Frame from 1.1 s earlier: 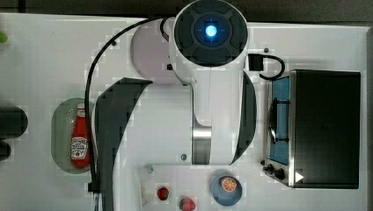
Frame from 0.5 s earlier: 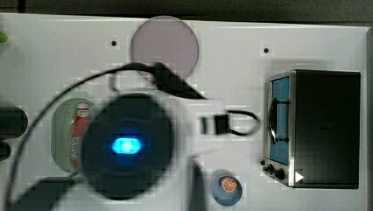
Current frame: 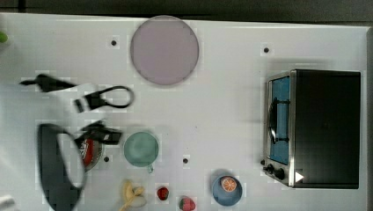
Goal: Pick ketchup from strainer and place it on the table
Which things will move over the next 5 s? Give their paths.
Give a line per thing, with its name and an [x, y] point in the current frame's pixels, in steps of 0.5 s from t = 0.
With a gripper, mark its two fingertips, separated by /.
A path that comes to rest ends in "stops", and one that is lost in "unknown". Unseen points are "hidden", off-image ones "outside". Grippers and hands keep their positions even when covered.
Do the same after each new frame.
red ketchup bottle: [82, 138] [82, 138] [82, 138] [82, 138] [82, 137] [82, 136] [73, 138] [47, 130] [73, 85] hidden hidden
black two-finger robot gripper: [120, 138]/[97, 136] [72, 152]/[55, 154] [72, 149]/[56, 151] [90, 149]/[70, 149] [93, 145]/[72, 145] [91, 143]/[73, 143] [81, 149]/[65, 149] [53, 147]/[38, 147] [78, 97]/[62, 96] [156, 51]/[140, 51] [224, 54]/[208, 53]

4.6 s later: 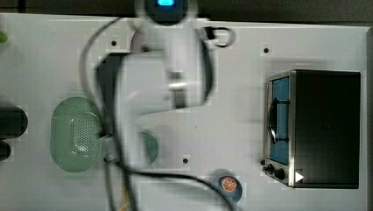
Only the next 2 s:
black two-finger robot gripper: [181, 42]/[164, 42] [237, 58]/[222, 57] [227, 72]/[212, 72] [216, 87]/[202, 86] [207, 99]/[194, 99]

